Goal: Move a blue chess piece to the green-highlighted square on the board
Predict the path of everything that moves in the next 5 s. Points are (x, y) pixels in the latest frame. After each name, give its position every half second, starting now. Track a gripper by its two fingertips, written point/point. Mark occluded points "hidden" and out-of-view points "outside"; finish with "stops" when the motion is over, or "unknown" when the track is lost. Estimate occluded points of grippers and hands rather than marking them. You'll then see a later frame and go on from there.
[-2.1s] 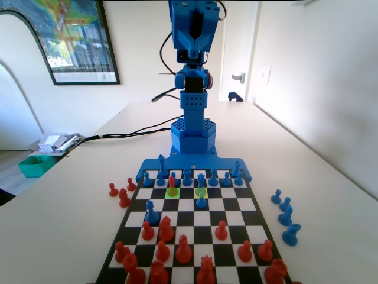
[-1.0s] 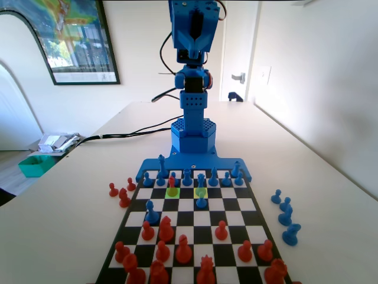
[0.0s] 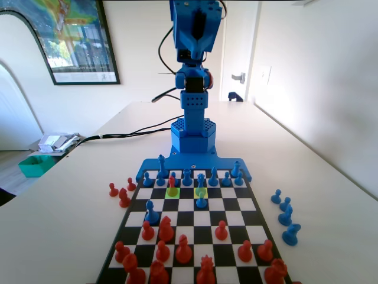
gripper: (204, 72)/(204, 72) (204, 75)/(204, 75) (175, 116)/(175, 116) (165, 153)/(164, 153) (171, 169)/(165, 172) (176, 177)/(169, 180) (173, 186)/(166, 188) (180, 191)/(173, 194) (183, 192)/(176, 195) (181, 195)/(174, 198) (179, 195)/(176, 196)

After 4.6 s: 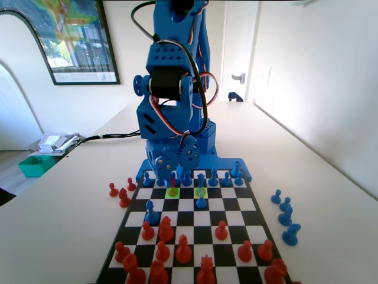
red chess bishop: (172, 187) (170, 183) (167, 179) (138, 175) (105, 181) (98, 191) (109, 195) (113, 196) stops
gripper: (180, 195)/(174, 197) (180, 195)/(178, 196) (176, 188)/(175, 189) (147, 183)/(145, 183) (112, 191)/(109, 191) (97, 202)/(95, 202) (115, 205)/(113, 205) (117, 207)/(113, 207) (122, 195)/(115, 196) (112, 170)/(109, 171) (148, 167)/(144, 167)

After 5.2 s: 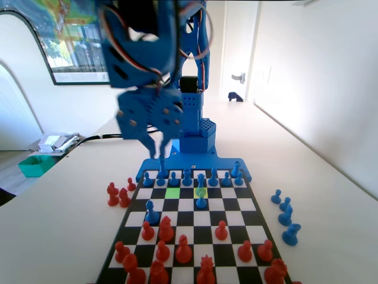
blue chess queen: (201, 186) (201, 186) (201, 186) (201, 186) (201, 186) (200, 186) (198, 185) (195, 183) (186, 179) (183, 176) (178, 174)
gripper: (165, 174)/(161, 174) (193, 191)/(188, 192) (206, 186)/(200, 187) (208, 187)/(201, 188) (205, 188)/(198, 190) (203, 191)/(197, 193) (203, 193)/(200, 194) (200, 189)/(197, 189) (188, 186)/(185, 186) (188, 184)/(185, 184) (185, 182)/(182, 183)

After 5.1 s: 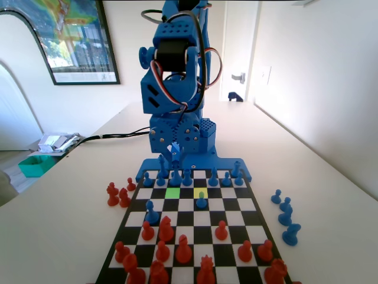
blue chess queen: (176, 174) (174, 173) (171, 176) (172, 181) (172, 184) stops
gripper: (182, 182)/(179, 182) (180, 182)/(177, 182) (177, 184)/(174, 184) (178, 192)/(175, 192) (178, 193)/(175, 193) (177, 194)/(170, 194) (175, 186)/(167, 186) (174, 141)/(174, 141) (191, 93)/(191, 93) (195, 85)/(195, 85) (197, 76)/(197, 76)

